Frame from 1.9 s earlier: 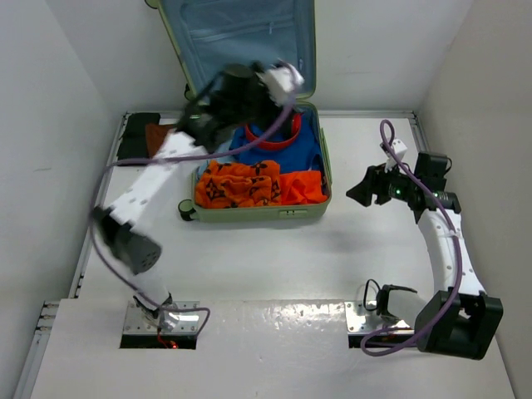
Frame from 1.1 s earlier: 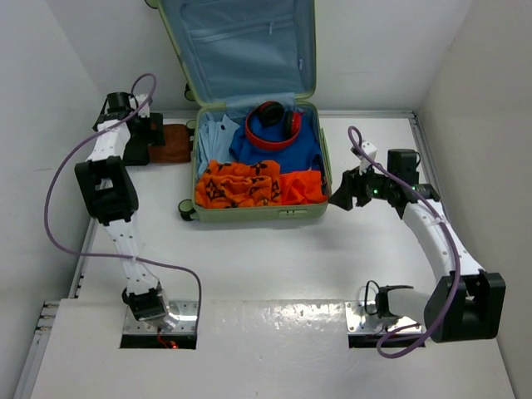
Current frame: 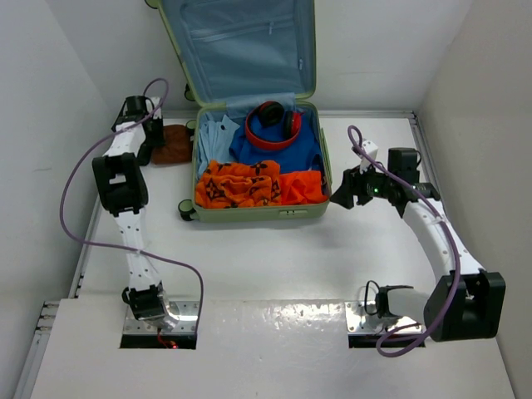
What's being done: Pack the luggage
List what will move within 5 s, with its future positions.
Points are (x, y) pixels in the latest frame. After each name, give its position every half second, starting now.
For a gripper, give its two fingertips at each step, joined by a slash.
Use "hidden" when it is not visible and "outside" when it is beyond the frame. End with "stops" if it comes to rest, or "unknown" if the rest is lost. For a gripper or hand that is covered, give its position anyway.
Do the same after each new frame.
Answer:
brown cloth: (170, 144) (161, 93) (212, 112) (259, 148) (291, 172) stops
black pouch: (138, 139) (138, 139) (138, 139) (138, 139) (138, 139) (138, 139) (138, 139) (139, 139) (143, 140) (163, 136) (227, 120)
robot's left gripper: (162, 143)/(162, 143) (157, 84)/(157, 84) (264, 128)/(264, 128) (299, 168)/(299, 168) (274, 161)/(276, 162) (232, 111)/(253, 120) (135, 122)/(161, 125) (139, 141)/(160, 147) (140, 150)/(142, 150) (160, 138)/(160, 138) (225, 139)/(225, 139)
robot's right gripper: (331, 197)/(342, 190) (333, 194)/(345, 186) (354, 185)/(367, 182) (359, 187)/(372, 184) (346, 188)/(358, 185) (315, 187)/(326, 180) (300, 173)/(311, 165) (301, 178)/(312, 170) (301, 177)/(312, 169) (314, 172)/(325, 165) (328, 179)/(340, 173)

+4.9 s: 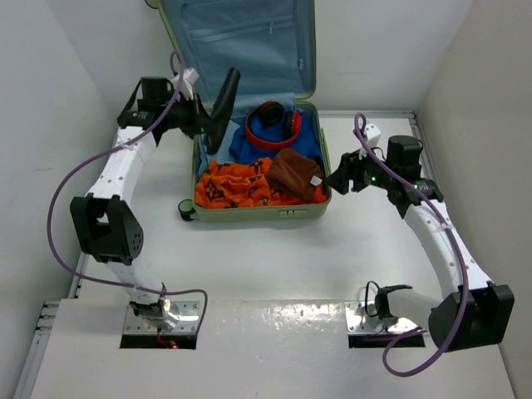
black pouch: (222, 111) (236, 137) (232, 136) (230, 146) (230, 148) (230, 148) (230, 148) (230, 148) (230, 148) (231, 149) (232, 153)
green hard-shell suitcase: (251, 111) (251, 111) (251, 111) (251, 111) (251, 111) (251, 111) (251, 111) (252, 111) (251, 111) (250, 112) (256, 135)
robot's left gripper: (217, 127)/(217, 127) (229, 148)/(230, 148) (230, 147)/(230, 147) (231, 161)/(238, 160) (208, 119)/(228, 117) (166, 78)/(180, 74) (171, 59)/(177, 57) (173, 80)/(183, 76) (175, 49)/(184, 46) (184, 60)/(185, 60) (159, 95)/(179, 101)
robot's right gripper: (326, 179)/(338, 173) (330, 181)/(342, 175) (330, 181)/(342, 176) (330, 181)/(342, 176) (330, 180)/(342, 175) (328, 180)/(340, 175) (328, 183)/(340, 179) (328, 183)/(341, 179) (329, 182)/(341, 179) (328, 184)/(340, 181) (343, 177)/(356, 173)

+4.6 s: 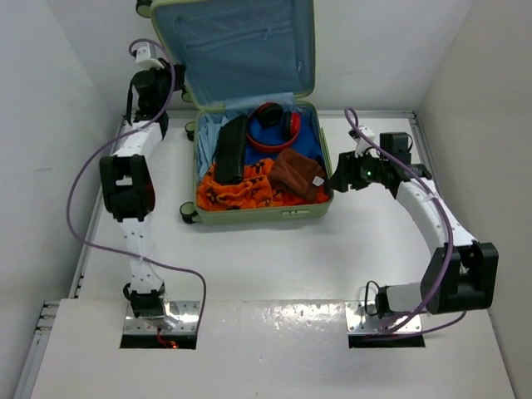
green hard-shell suitcase: (249, 112) (258, 144) (253, 156) (256, 156) (258, 156) (260, 154) (267, 150) (242, 151) stops
robot's left gripper: (183, 65)/(183, 65) (136, 103)/(163, 116) (99, 148)/(116, 149) (160, 170)/(166, 170) (145, 163)/(153, 162) (190, 158)/(195, 156) (217, 121)/(224, 117) (71, 94)/(85, 78) (145, 193)/(158, 179) (177, 209)/(184, 202) (145, 172)/(157, 159)
robot's right gripper: (329, 183)/(341, 179) (349, 178)/(363, 174) (379, 179)/(392, 179) (357, 183)/(370, 182) (352, 174)/(365, 175) (336, 181)/(346, 184) (335, 203)/(344, 209) (276, 220)/(287, 223) (302, 192)/(314, 188) (298, 203)/(304, 200) (297, 200)/(305, 192)

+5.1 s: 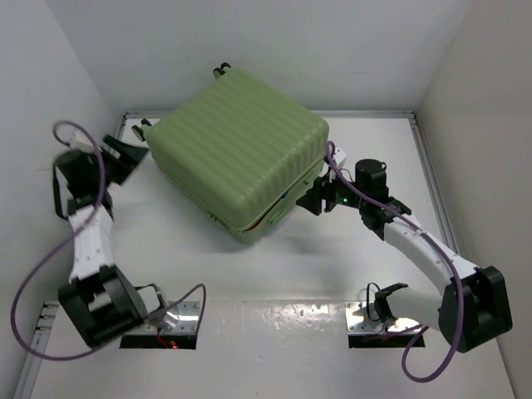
robot's left gripper: (136, 162)/(147, 148) (130, 138)/(134, 116) (155, 135)/(159, 115) (155, 128)/(158, 111) (165, 89)/(166, 70) (156, 139)/(159, 121) (148, 126)/(151, 109) (151, 139)/(155, 121) (86, 141)/(90, 121) (164, 200)/(164, 200) (180, 187)/(180, 187)
robot's right gripper: (297, 200)/(305, 192) (299, 203)/(307, 196) (300, 198)/(309, 191) (302, 197)/(311, 191) (308, 195)/(318, 189) (315, 195)/(326, 190) (316, 196)/(327, 191) (317, 197)/(327, 191) (337, 182)/(348, 179) (360, 123)/(365, 126) (312, 147)/(314, 153)

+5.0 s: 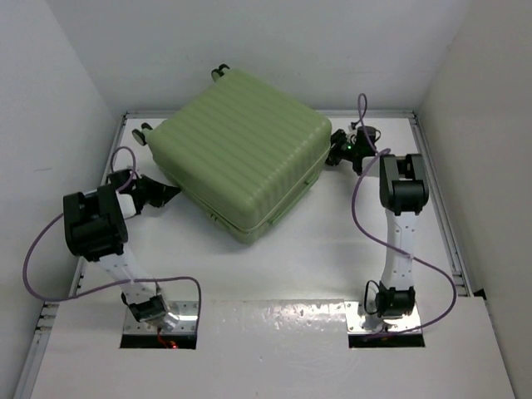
green hard-shell suitcase: (239, 153) (253, 145) stops
robot's left gripper: (180, 187)/(180, 187) (197, 154)/(197, 154) (179, 135)/(180, 126) (181, 206)/(185, 196) (204, 209)/(208, 206) (216, 198)/(220, 208) (229, 215)/(228, 222) (217, 201)/(216, 213) (219, 198)/(218, 207) stops
robot's right gripper: (312, 147)/(314, 153) (320, 177)/(320, 182) (304, 211)/(306, 214) (331, 194)/(336, 196) (326, 194)/(332, 189) (326, 197)/(332, 191) (326, 191)/(331, 186) (323, 195)/(328, 189) (319, 196)/(323, 188) (310, 195)/(314, 186) (307, 192)/(309, 186)

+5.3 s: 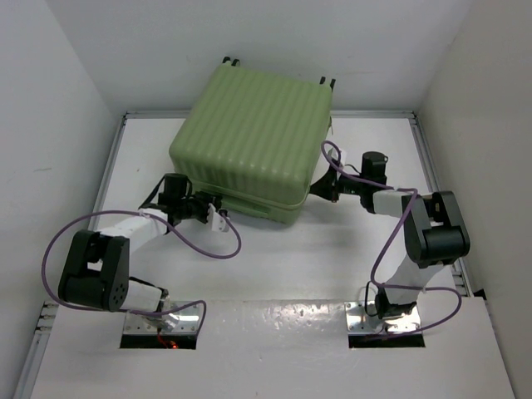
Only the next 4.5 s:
green hard-shell suitcase: (254, 142) (258, 141) (261, 140) (263, 140) (264, 140) (264, 140) (263, 141) (261, 142) (253, 147) (241, 155)
robot's left gripper: (223, 201)/(222, 205) (227, 201)/(226, 206) (234, 201)/(234, 206) (241, 202)/(241, 206) (241, 204)/(240, 207) (232, 184)/(235, 211) (271, 214)/(269, 228) (275, 208)/(275, 215) (243, 218)/(243, 218) (187, 197)/(185, 213)
robot's right gripper: (306, 189)/(306, 189) (309, 190)/(309, 190) (300, 214)/(300, 214) (268, 206)/(268, 206) (247, 201)/(247, 200) (277, 214)/(284, 199) (332, 201)/(342, 196) (344, 195)/(352, 192) (354, 183)/(363, 181) (353, 170)/(360, 168)

